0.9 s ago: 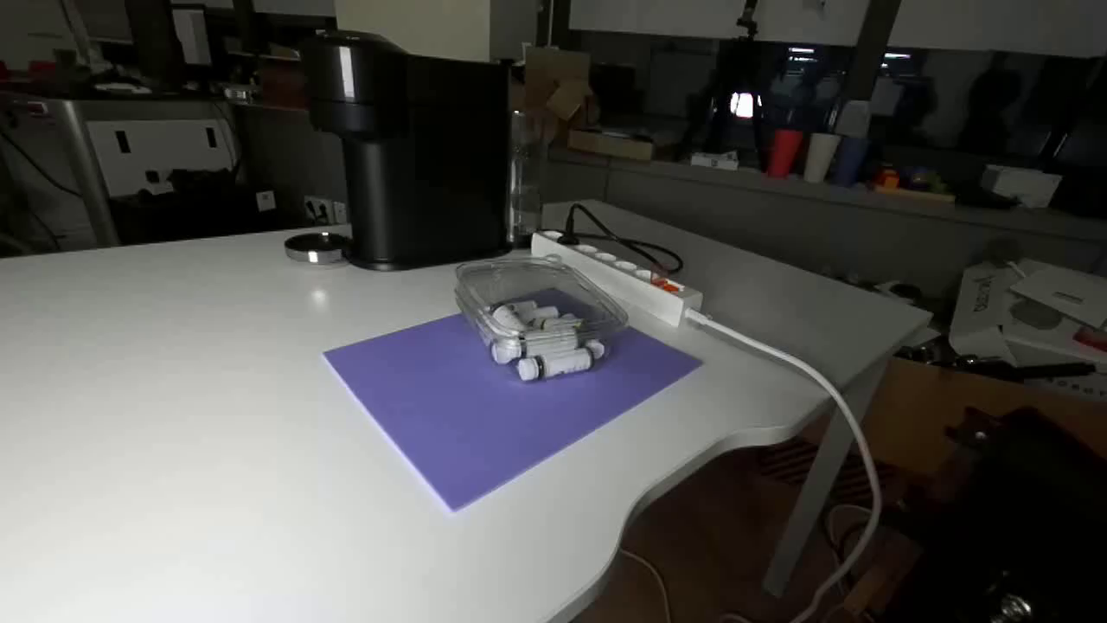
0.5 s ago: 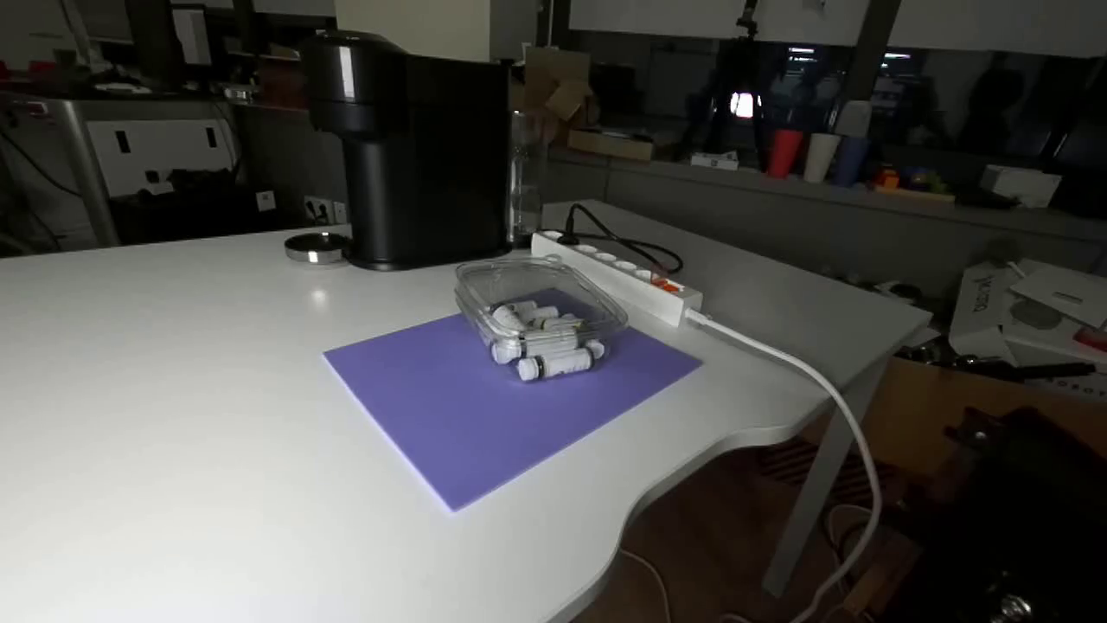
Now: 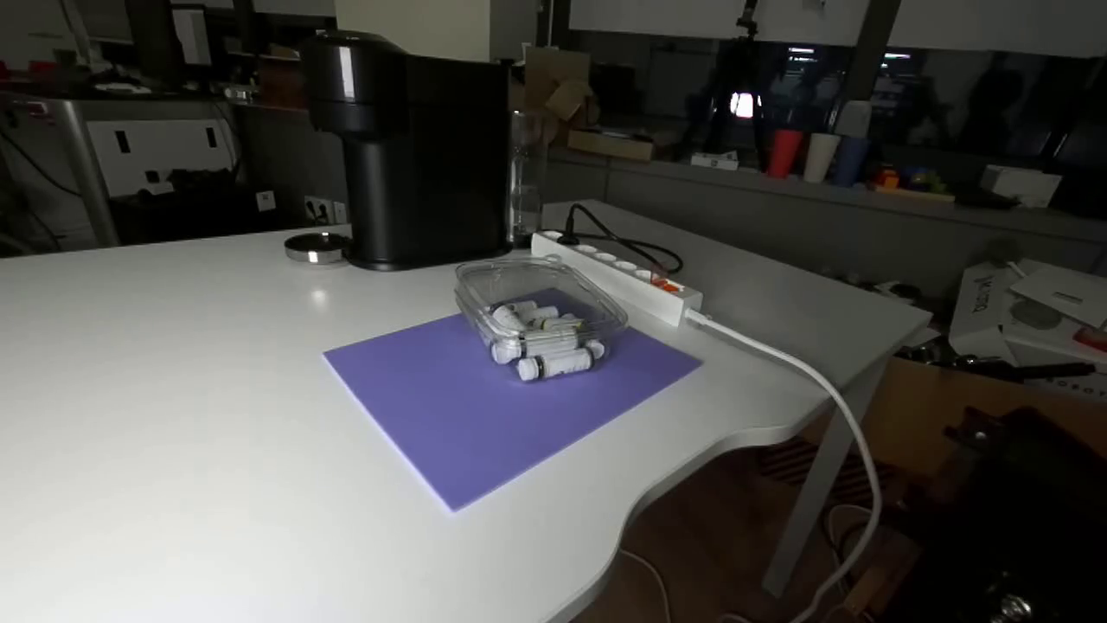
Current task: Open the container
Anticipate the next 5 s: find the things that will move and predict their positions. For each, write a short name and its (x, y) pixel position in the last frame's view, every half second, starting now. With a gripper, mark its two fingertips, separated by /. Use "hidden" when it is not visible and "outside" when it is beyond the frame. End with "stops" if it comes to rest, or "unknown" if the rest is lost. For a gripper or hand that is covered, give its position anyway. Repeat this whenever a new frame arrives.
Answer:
black two-finger gripper: outside outside (619, 65)/(693, 71) (581, 141)/(659, 137) (588, 176)/(661, 169) (571, 224)/(639, 213) (556, 260)/(619, 248) (545, 263)/(604, 256) (535, 265)/(589, 264) (525, 266)/(577, 268) (522, 259)/(573, 261)

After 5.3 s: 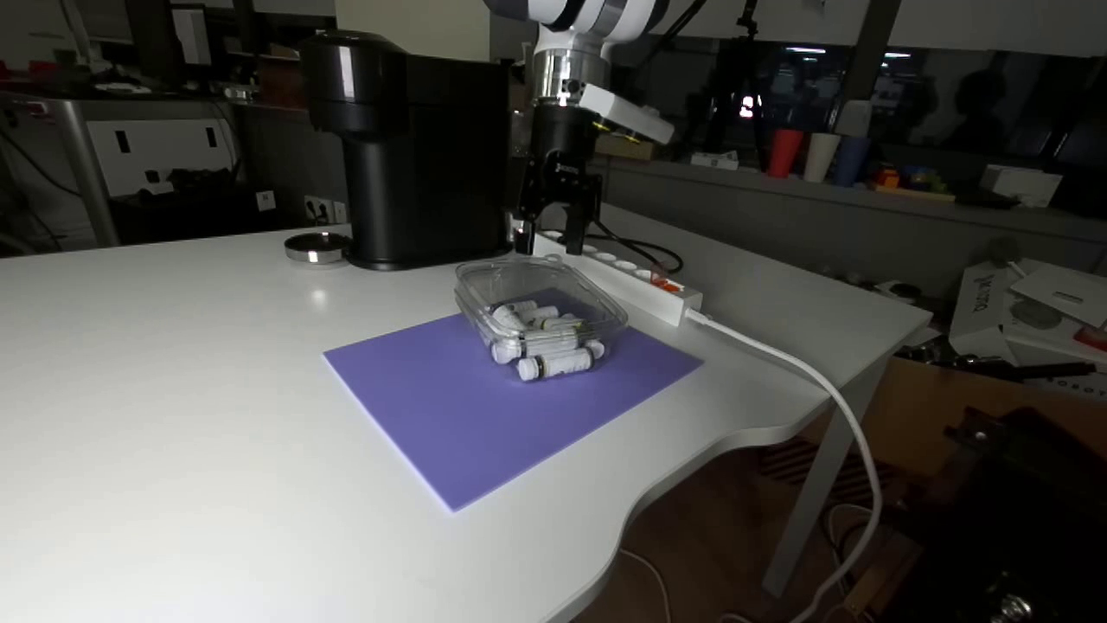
clear plastic container with hinged lid: (541, 317) (541, 317) (539, 317) (535, 317) (530, 316) (524, 308) (515, 301) (505, 302) (497, 311) (489, 317) (484, 320)
black two-finger gripper: (522, 253)/(574, 254) (522, 262)/(572, 260) (511, 267)/(561, 264) (496, 264)/(546, 263) (485, 257)/(534, 259) (470, 239)/(520, 244) (443, 229)/(501, 226) (390, 241)/(455, 232) (342, 276)/(405, 261) (310, 294)/(370, 274) (284, 289)/(345, 269)

